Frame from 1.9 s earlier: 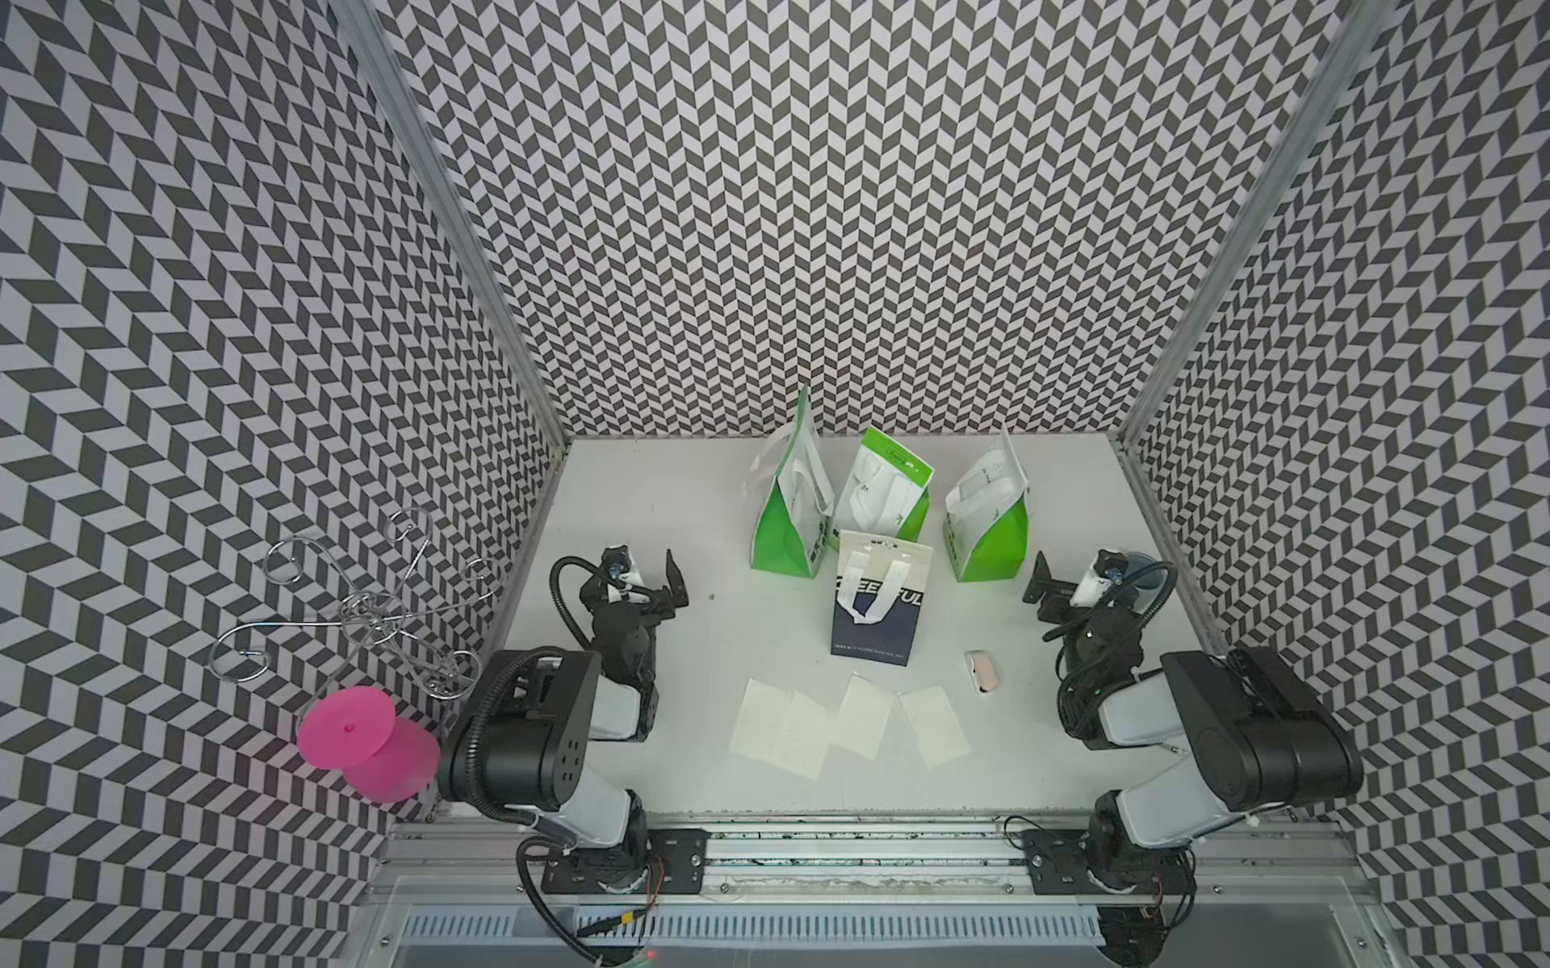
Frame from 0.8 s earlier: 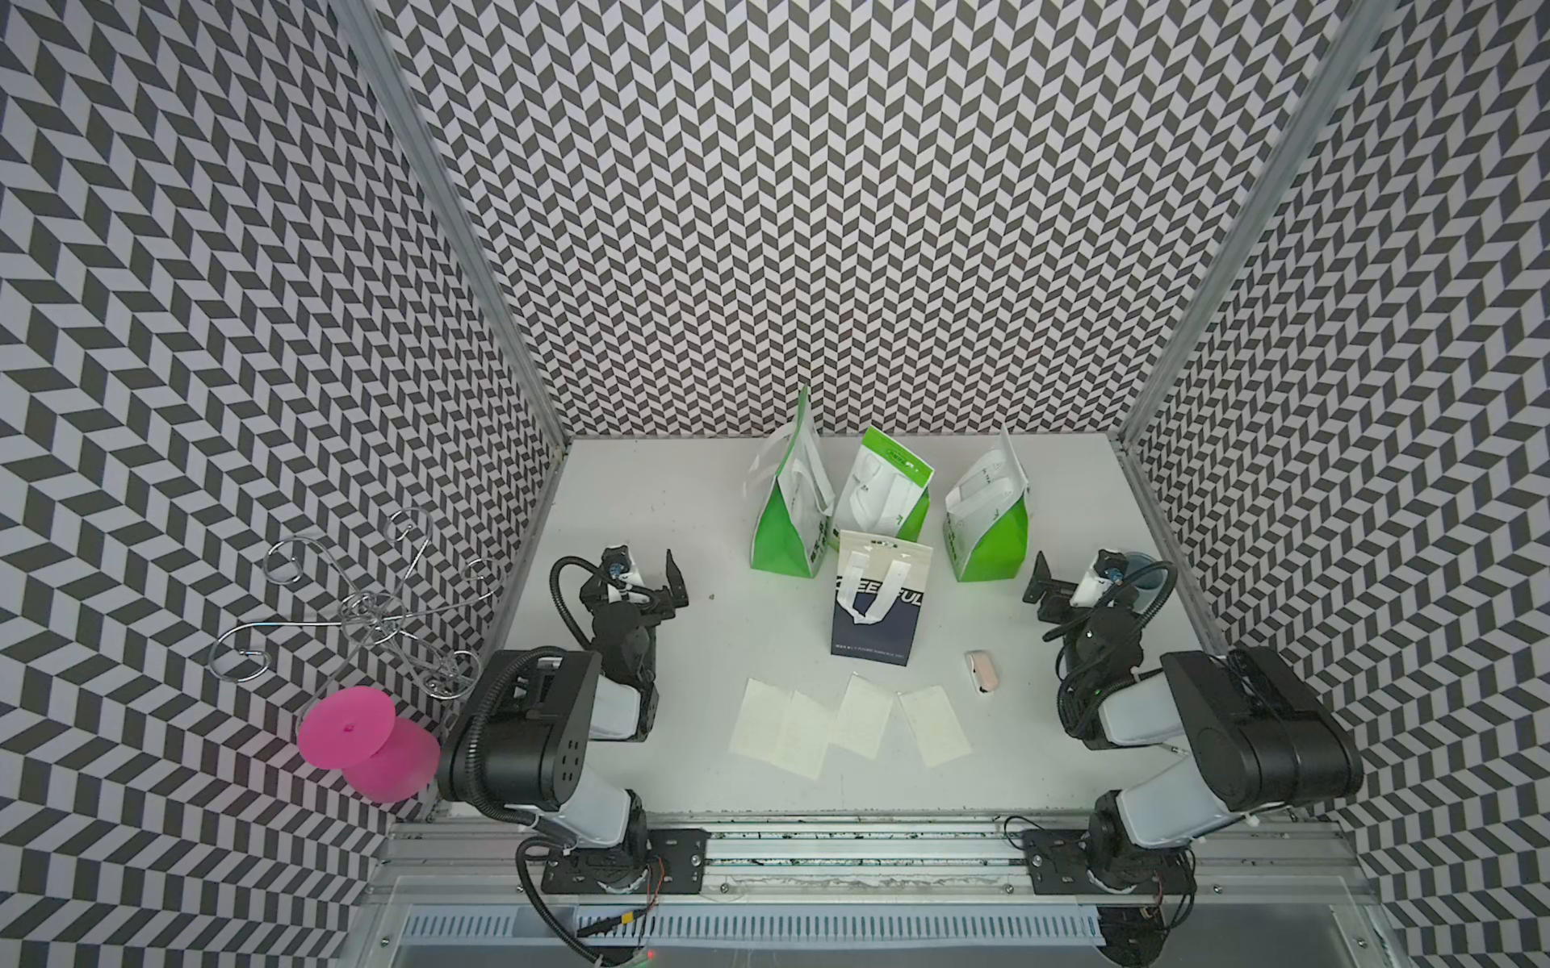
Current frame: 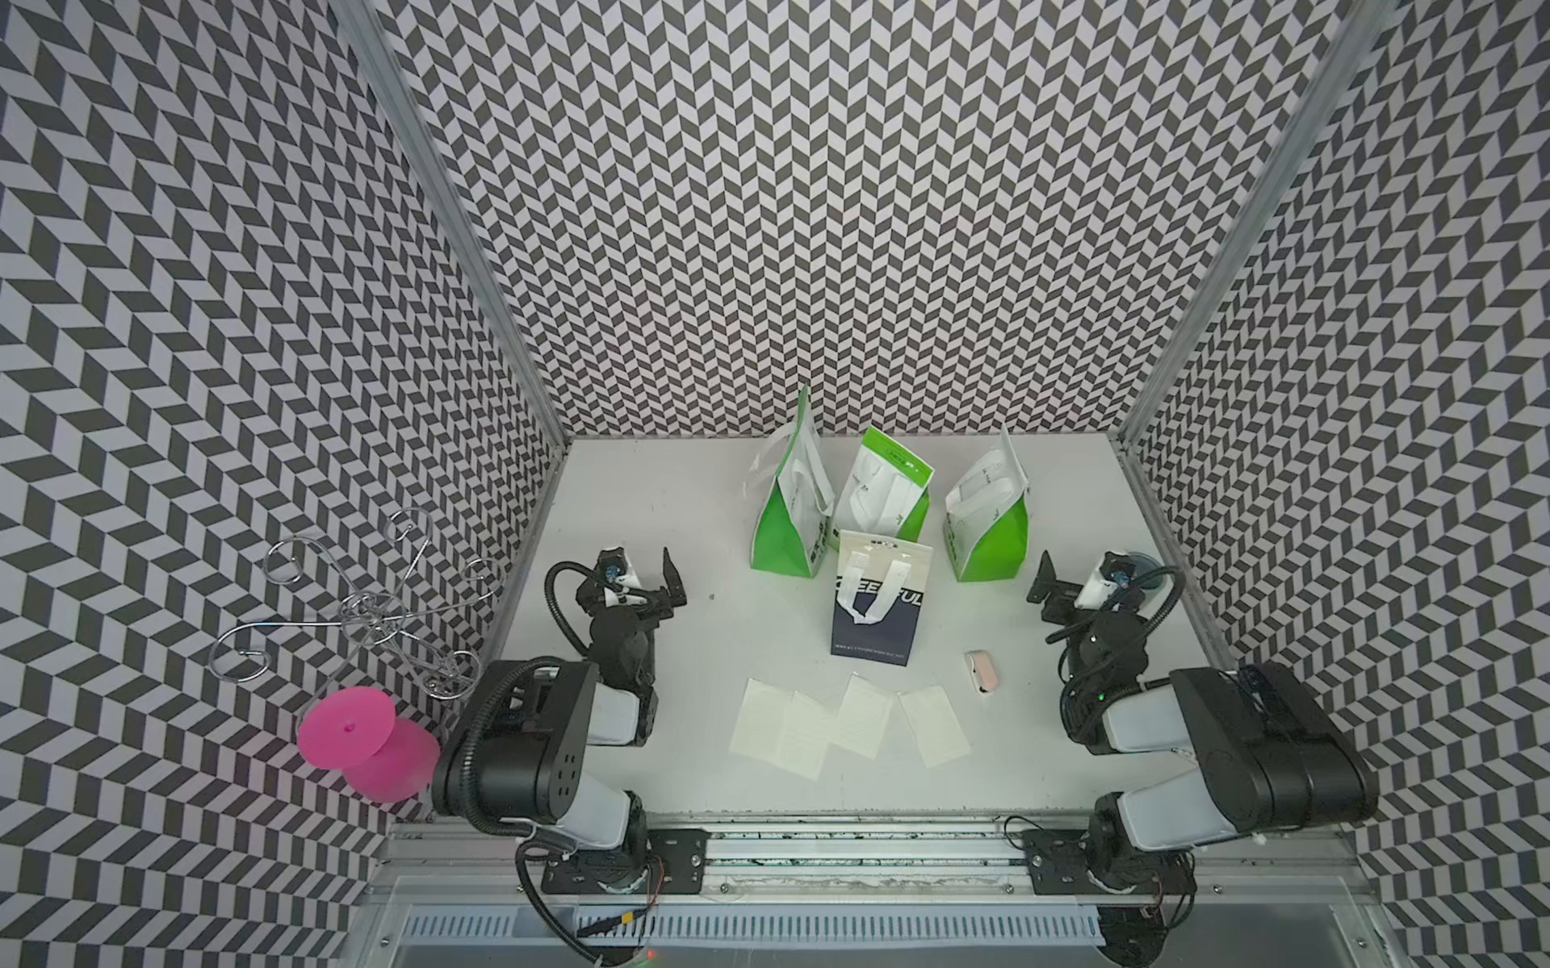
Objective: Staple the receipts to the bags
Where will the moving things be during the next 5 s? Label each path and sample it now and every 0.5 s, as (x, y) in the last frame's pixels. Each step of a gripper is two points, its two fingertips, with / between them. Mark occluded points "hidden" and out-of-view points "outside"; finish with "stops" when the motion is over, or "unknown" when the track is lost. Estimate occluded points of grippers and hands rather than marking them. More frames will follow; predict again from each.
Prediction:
navy and white gift bag: (877, 598) (877, 598) (877, 598) (877, 598) (877, 598) (877, 598) (875, 600) (851, 587) stops
robot's left gripper: (604, 564)/(665, 552) (554, 533)/(605, 494) (571, 536)/(596, 492) (643, 542)/(672, 508) (708, 546)/(740, 530) (810, 509)/(845, 525) (830, 514)/(863, 526) (798, 515)/(834, 529) (763, 542)/(802, 554) (754, 605)/(789, 607) (749, 645)/(778, 646)
robot's right gripper: (1044, 553)/(1109, 566) (1078, 498)/(1139, 528) (1066, 524)/(1105, 567) (1031, 538)/(1074, 570) (975, 556)/(1018, 567) (936, 581)/(963, 568) (910, 573)/(922, 565) (876, 557)/(883, 552) (862, 557)/(890, 536) (885, 638)/(926, 622) (892, 720)/(946, 701)

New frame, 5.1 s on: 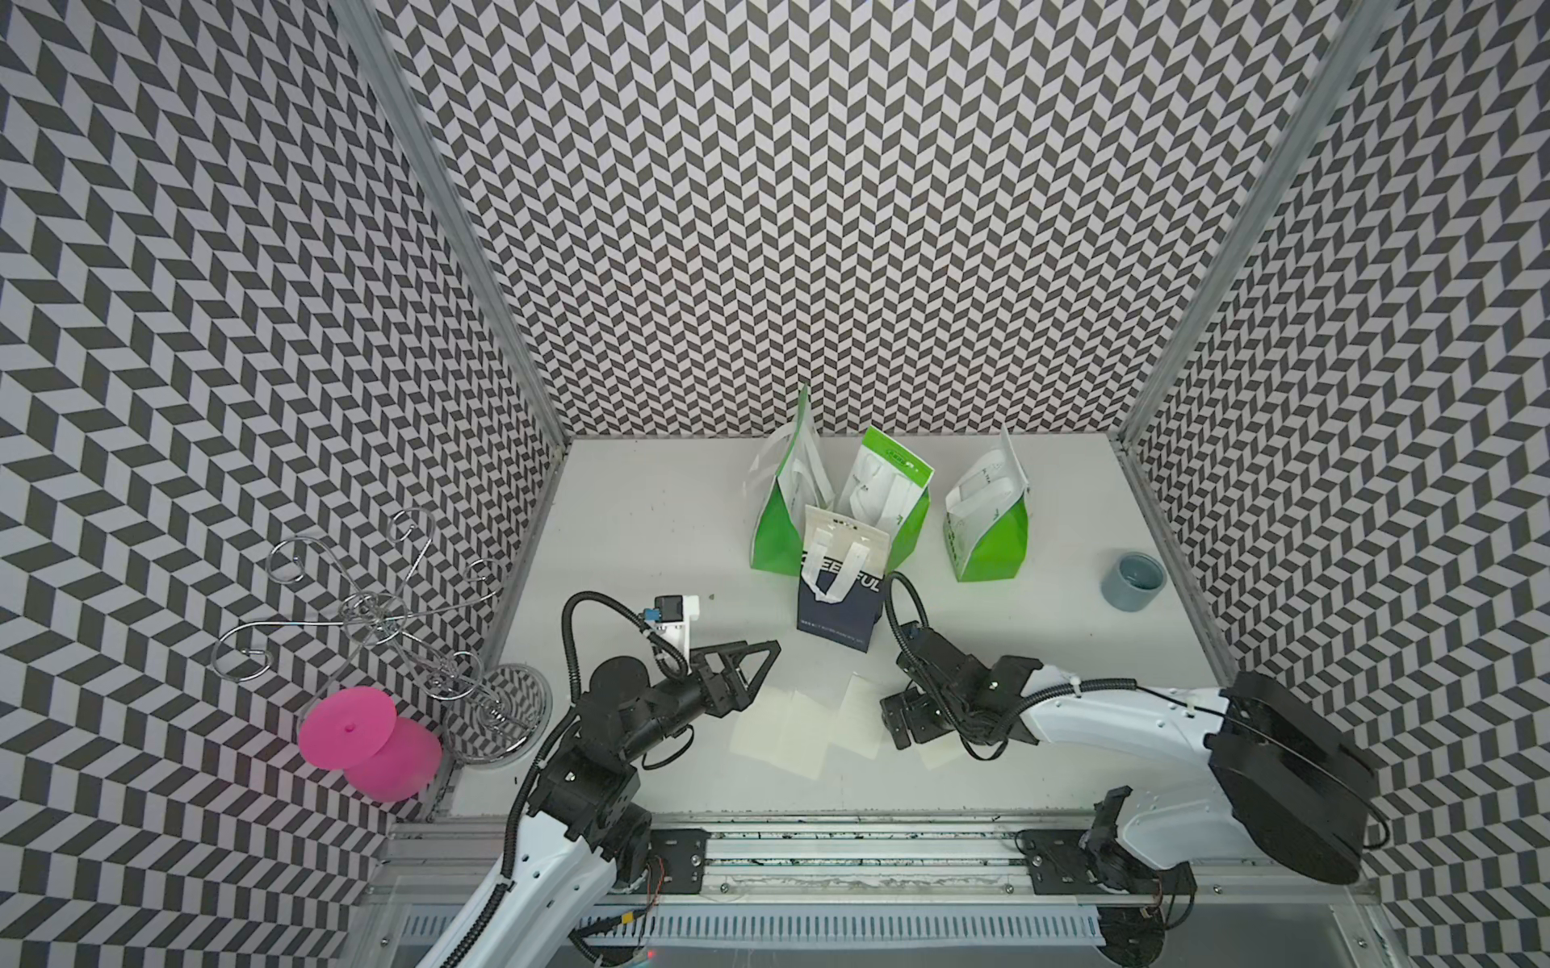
white paper receipt: (935, 724) (930, 726) (925, 728) (920, 724) hidden (894, 670) (838, 661) (821, 661) (814, 665) (816, 685) (821, 707)
robot's left gripper: (749, 646)/(779, 647) (754, 648)/(781, 652) (756, 649)/(782, 655) (757, 650)/(783, 657) (762, 648)/(786, 659) (783, 673)/(792, 692) (813, 693)/(817, 715) (815, 688)/(825, 708) (816, 686)/(822, 699) (816, 688)/(820, 696) (778, 662)/(797, 678)
robot's right gripper: (885, 722)/(940, 701) (897, 724)/(954, 698) (889, 727)/(934, 708) (899, 716)/(923, 707) (918, 713)/(939, 706) (870, 669)/(890, 660) (812, 660)/(831, 648) (797, 659)/(816, 646) (790, 665)/(812, 651) (786, 667)/(817, 647) (840, 687)/(883, 666)

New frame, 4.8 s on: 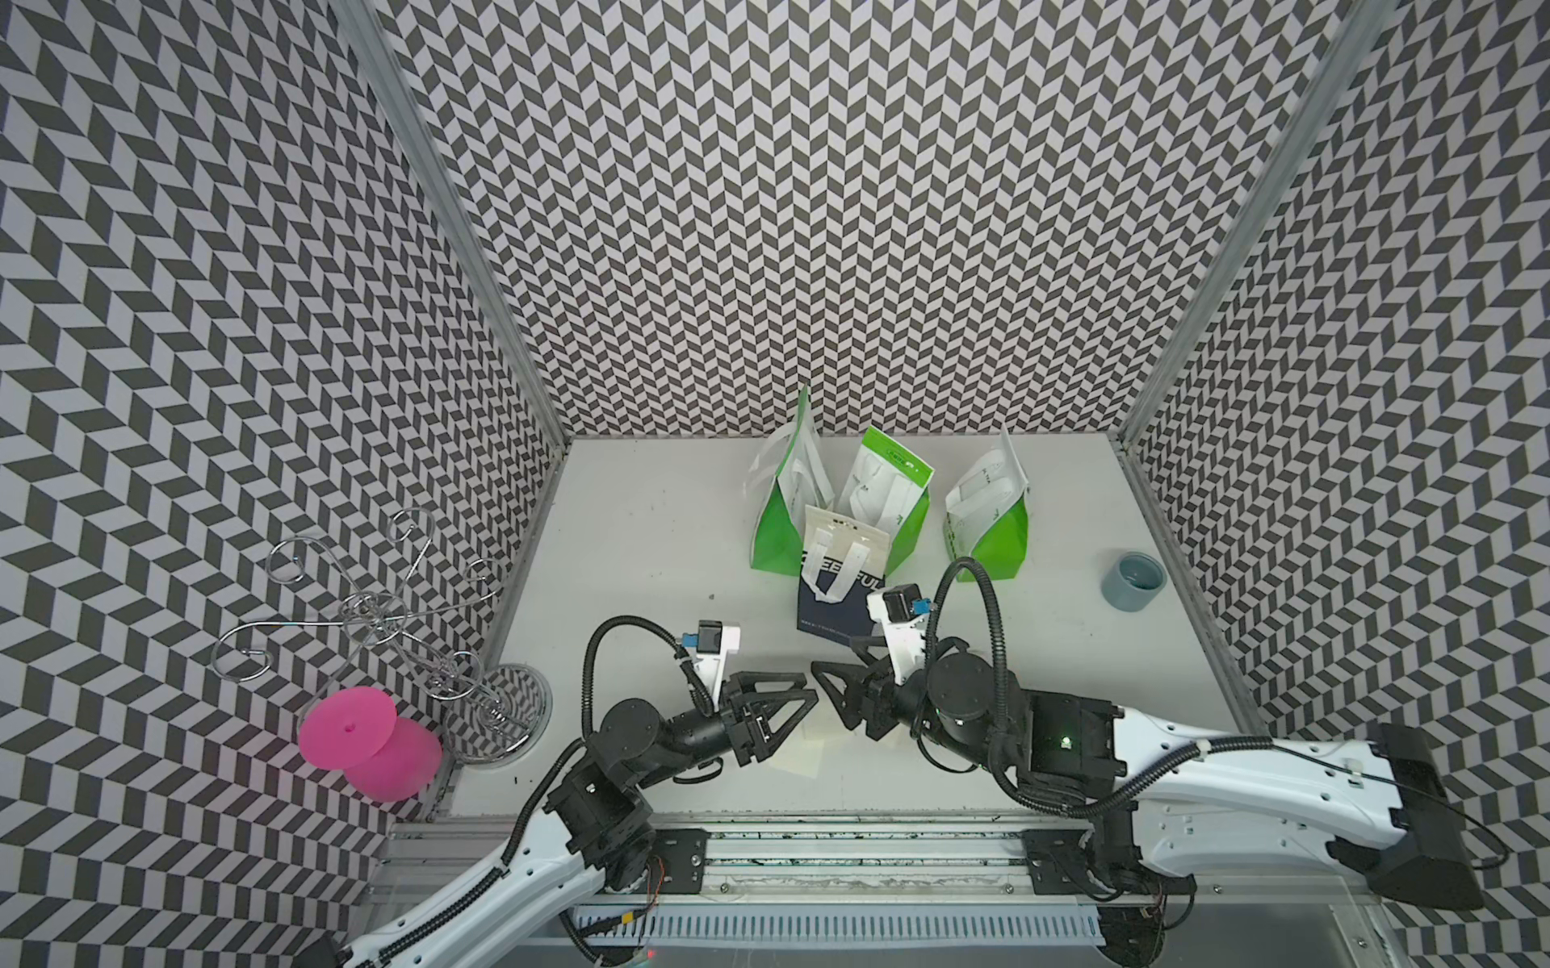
white paper receipt: (867, 711) (874, 704) (867, 711) (870, 711) (870, 711) (887, 706) (913, 674) (903, 656) (879, 665) (867, 658) (855, 649)
robot's left gripper: (806, 679)/(817, 694) (753, 659)/(779, 670) (735, 659)/(762, 672) (740, 663)/(766, 677) (740, 663)/(766, 677) (747, 661)/(773, 678) (794, 674)/(813, 696) (840, 684)/(852, 707) (856, 684)/(861, 701) (857, 695)/(858, 695) (844, 689)/(844, 689)
robot's right gripper: (812, 666)/(849, 645) (855, 729)/(905, 707) (814, 711)/(863, 690) (852, 700)/(911, 688) (862, 699)/(907, 685) (877, 696)/(899, 689) (898, 665)/(914, 659) (882, 655)/(893, 642) (858, 666)/(868, 651) (847, 667)/(860, 647) (874, 684)/(887, 641)

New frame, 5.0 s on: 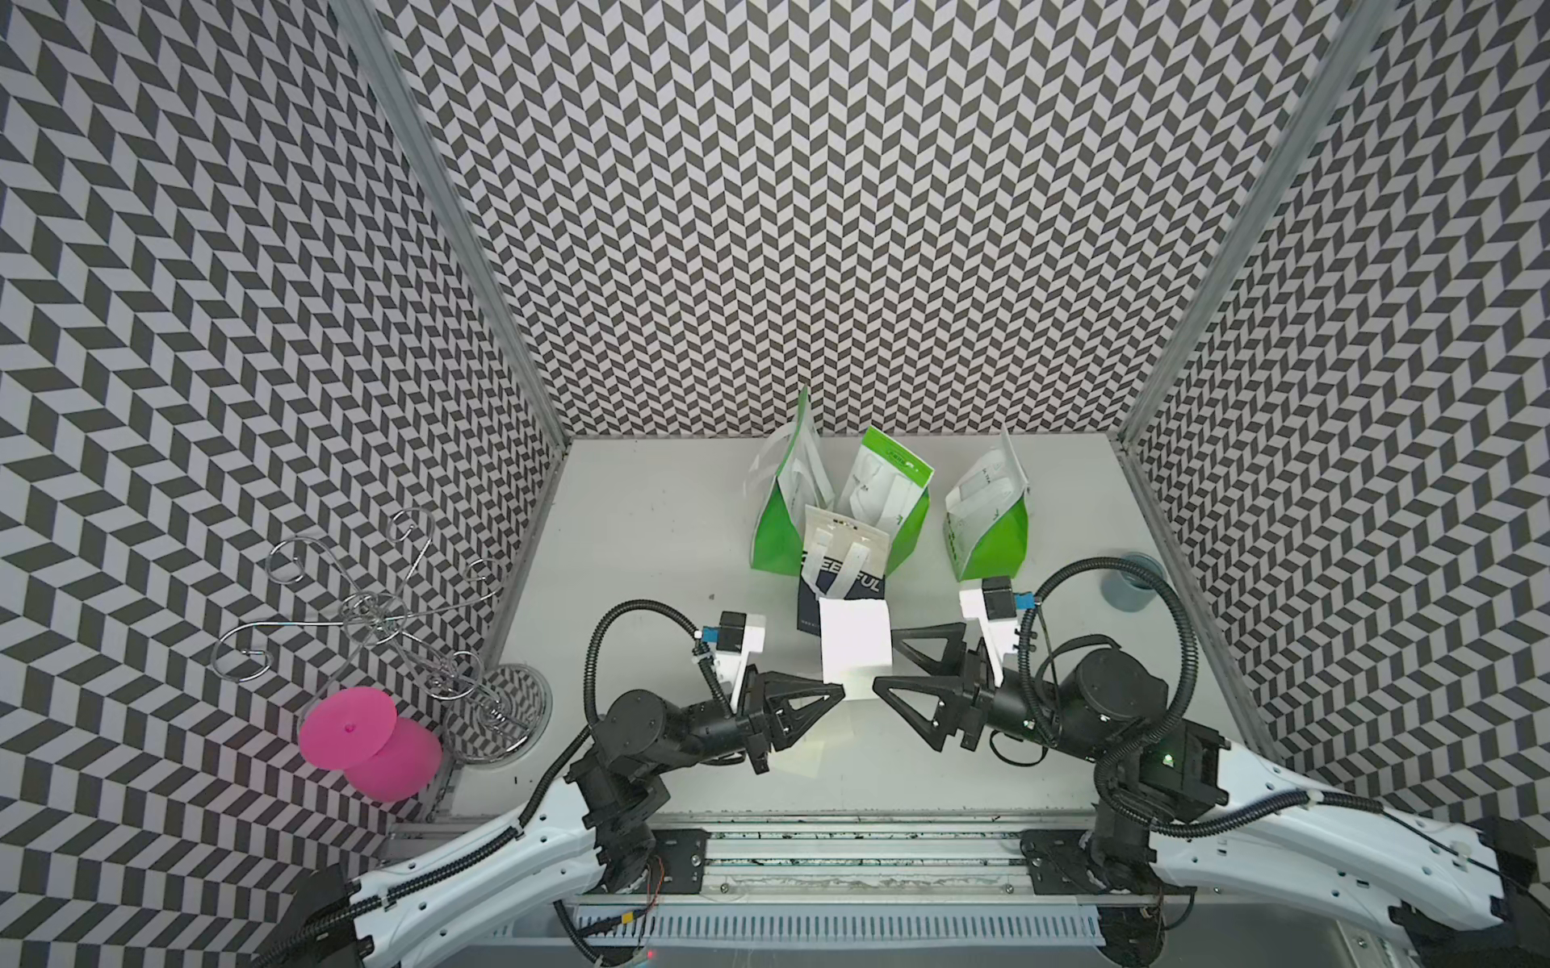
white paper receipt: (855, 649) (853, 655) (878, 632) (911, 600) (897, 614) (884, 617) (881, 597) (867, 595) (854, 592) (843, 588) (841, 581)
robot's left gripper: (844, 689)/(844, 689) (842, 693)/(842, 693) (841, 693)/(841, 696) (768, 545)/(800, 561) (805, 447)/(841, 459) (837, 493)/(868, 503) (835, 525)/(862, 533) (809, 497)/(839, 509) (813, 515)/(840, 535) stops
robot's right gripper: (874, 684)/(887, 641) (868, 660)/(873, 641) (864, 633)/(864, 631) (936, 568)/(937, 567) (899, 600)/(900, 599) (881, 599)/(883, 598) (882, 575)/(883, 574) (874, 582)/(875, 581) (855, 581)/(856, 580) (841, 571)/(842, 569) (838, 563)/(839, 562)

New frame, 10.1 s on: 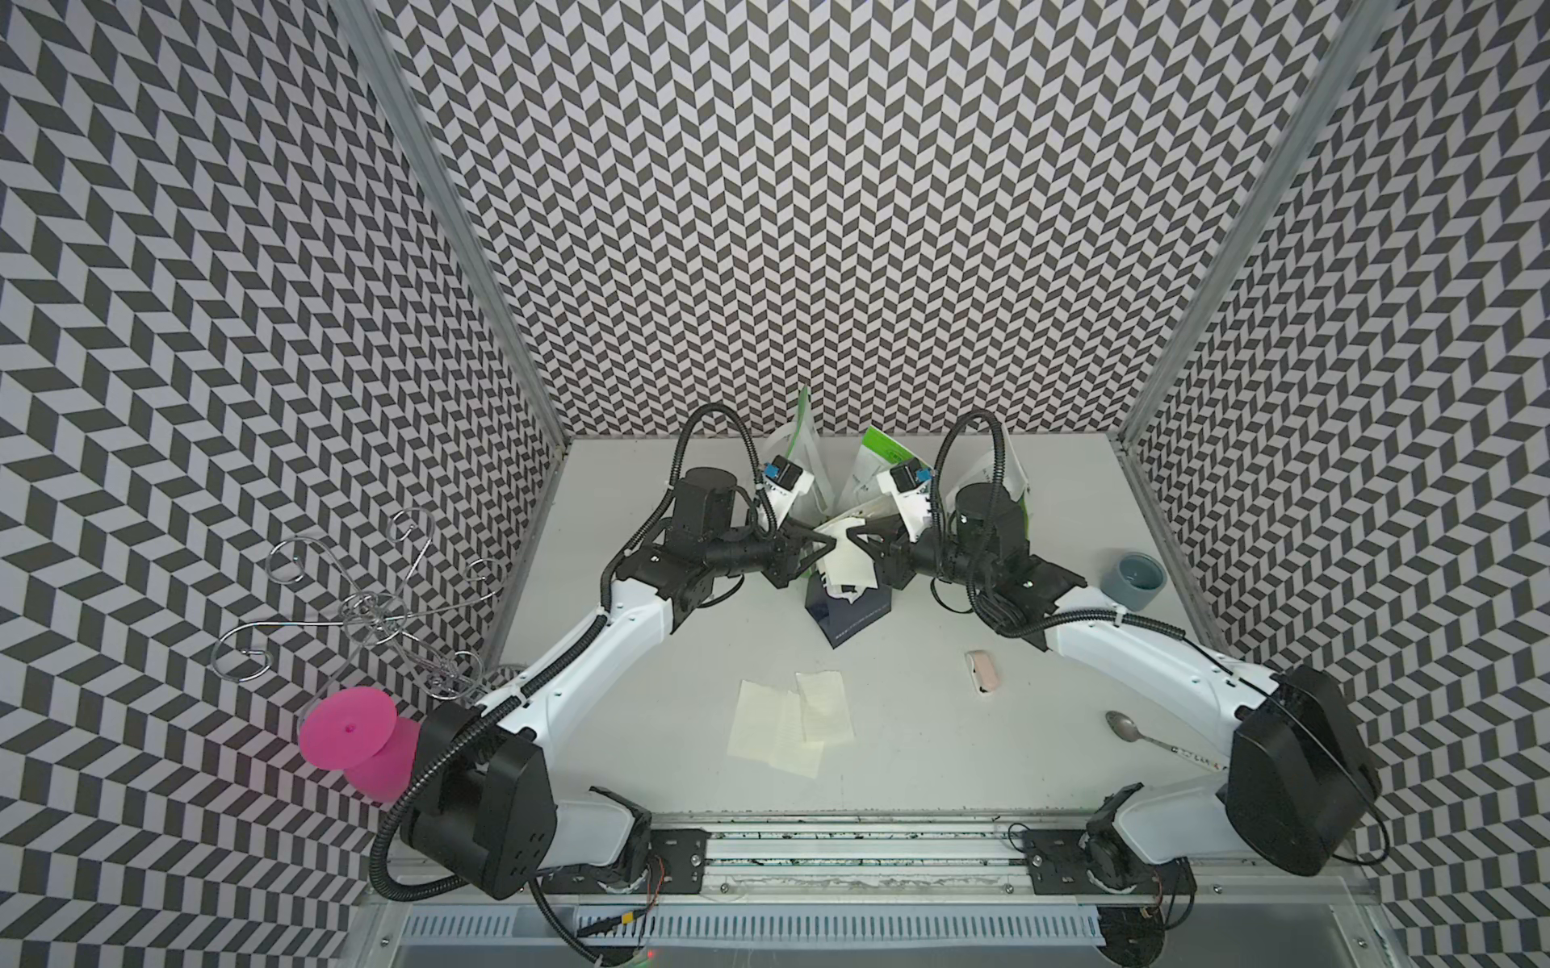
robot's right gripper: (847, 532)/(848, 531) (843, 533)/(845, 532) (840, 522)/(842, 521) (839, 522)/(840, 521) (839, 524)/(841, 523) (838, 527)/(840, 525) (835, 539)/(863, 520) (905, 592)/(948, 586) (946, 637)/(989, 639) (963, 657)/(1001, 656) (968, 665)/(991, 664)

